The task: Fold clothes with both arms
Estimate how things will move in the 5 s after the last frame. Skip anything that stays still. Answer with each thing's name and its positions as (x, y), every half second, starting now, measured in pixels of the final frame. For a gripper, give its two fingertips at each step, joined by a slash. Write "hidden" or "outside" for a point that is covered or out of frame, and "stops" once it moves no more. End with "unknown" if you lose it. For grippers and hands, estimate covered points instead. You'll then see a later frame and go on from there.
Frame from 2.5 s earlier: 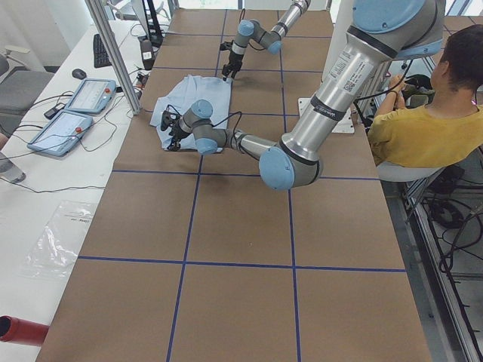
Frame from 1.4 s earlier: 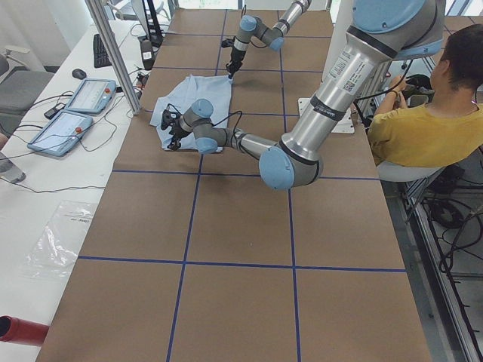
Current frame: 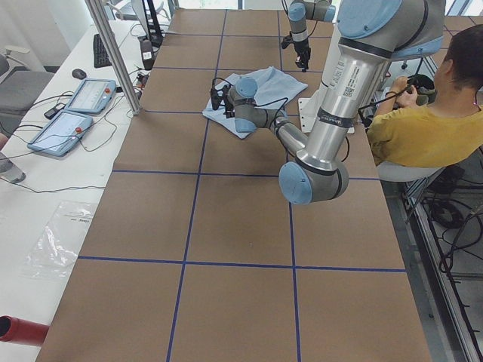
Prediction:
robot's left gripper: (225, 114)/(223, 99) (239, 128)/(234, 113) (248, 134)/(242, 120) (250, 137)/(244, 123) (250, 138)/(245, 127) (244, 138)/(240, 129) (233, 132)/(232, 130) (232, 134)/(231, 129) (235, 138)/(231, 129) stops
robot's right gripper: (304, 72)/(307, 70) (280, 66)/(289, 60) (253, 64)/(264, 61) (251, 67)/(262, 63) (251, 69)/(263, 65) (252, 70)/(263, 65) (252, 72)/(263, 67) (250, 72)/(261, 68) stops

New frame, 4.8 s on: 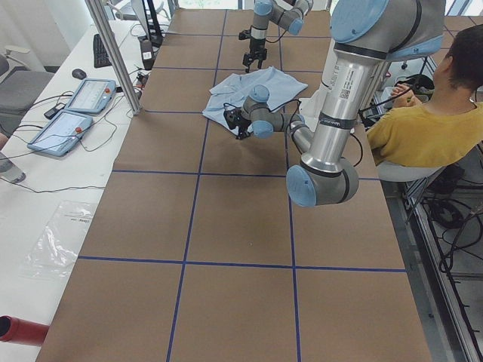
light blue shirt: (254, 99) (254, 99) (253, 99) (249, 100) (244, 101) (239, 105) (233, 108) (227, 112) stops
robot's left gripper: (237, 138)/(233, 130) (241, 140)/(236, 131) (243, 139)/(240, 132) (242, 135)/(242, 135) (220, 134)/(220, 134) (179, 127)/(179, 127) (172, 132)/(171, 124) (186, 133)/(186, 117) (196, 134)/(198, 117) (200, 139)/(203, 123) (199, 141)/(203, 124)
robot's right gripper: (248, 73)/(259, 69) (248, 73)/(259, 69) (247, 73)/(258, 69) (247, 73)/(258, 69) (247, 75)/(258, 71) (245, 75)/(256, 71) (245, 77)/(256, 73) (244, 80)/(252, 75) (254, 85)/(256, 77) (269, 91)/(263, 80) (268, 97)/(261, 87)

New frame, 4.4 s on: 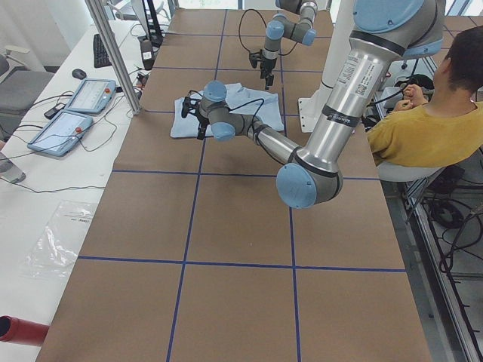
robot's left gripper: (199, 137)/(203, 121) (199, 141)/(203, 124) (200, 139)/(203, 122) (201, 138)/(203, 121) (202, 137)/(204, 120) (204, 135)/(206, 118) (205, 134)/(206, 117) (205, 134)/(207, 117) (206, 135)/(207, 118) (209, 136)/(211, 120) (211, 137)/(212, 120)
robot's right gripper: (267, 90)/(262, 80) (269, 96)/(262, 85) (268, 99)/(261, 88) (269, 101)/(261, 90) (265, 98)/(258, 87) (261, 83)/(253, 73) (260, 82)/(254, 71) (260, 92)/(266, 85) (265, 96)/(275, 93) (268, 97)/(278, 94) (270, 97)/(279, 94)

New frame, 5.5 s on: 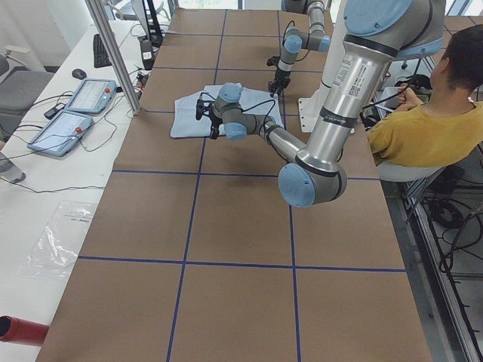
robot's left gripper: (211, 137)/(212, 120) (212, 137)/(213, 120) (232, 130)/(229, 114) (268, 131)/(261, 116) (280, 134)/(272, 120) (281, 134)/(274, 122) (284, 134)/(277, 123) (283, 132)/(279, 125) (284, 124)/(284, 124) (291, 110)/(291, 110) (282, 96)/(281, 96)
robot's right gripper: (272, 97)/(278, 95) (275, 96)/(275, 96) (276, 94)/(276, 94) (279, 95)/(279, 95) (279, 94)/(279, 94) (279, 94)/(279, 94) (279, 94)/(280, 94) (280, 94)/(280, 94) (280, 94)/(280, 94) (287, 84)/(287, 84) (271, 70)/(271, 70)

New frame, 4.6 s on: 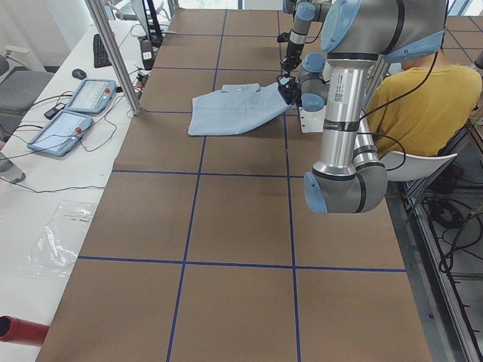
light blue shirt: (237, 109) (231, 112) (226, 113) (221, 112) stops
robot's left gripper: (292, 104)/(292, 104) (271, 97)/(271, 97) (234, 104)/(234, 103) (208, 115)/(208, 115) (195, 125)/(195, 125) (193, 128)/(193, 128) (193, 134)/(191, 126) (189, 139)/(188, 123) (193, 148)/(197, 130) (188, 160)/(196, 142) (164, 198)/(179, 180)
robot's right gripper: (286, 78)/(286, 78) (262, 71)/(262, 71) (229, 81)/(229, 81) (206, 90)/(206, 90) (199, 92)/(199, 92) (196, 94)/(196, 94) (192, 95)/(198, 93) (186, 84)/(196, 79) (187, 62)/(194, 56) (188, 36)/(192, 29) (194, 24)/(197, 18)

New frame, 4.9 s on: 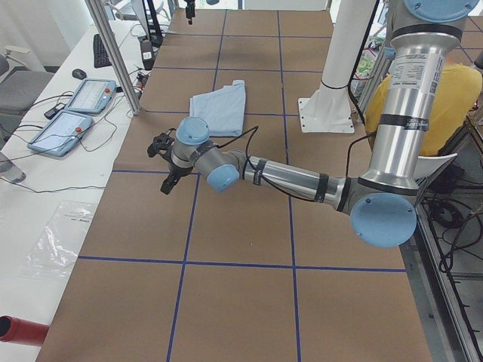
robot's left gripper: (167, 193)/(181, 175) (163, 215)/(179, 197) (169, 212)/(185, 193) (171, 209)/(186, 190) (172, 204)/(188, 185) (185, 207)/(200, 188) (190, 209)/(205, 190) (189, 210)/(204, 190) (189, 210)/(204, 190) (188, 221)/(201, 200) (182, 236)/(193, 211)
robot's right gripper: (192, 25)/(195, 18) (201, 25)/(203, 19) (206, 23)/(207, 17) (211, 22)/(211, 16) (211, 22)/(211, 16) (214, 20)/(215, 15) (218, 24)/(219, 18) (220, 27)/(220, 21) (221, 22)/(221, 16) (224, 16)/(225, 11) (228, 15)/(229, 9)

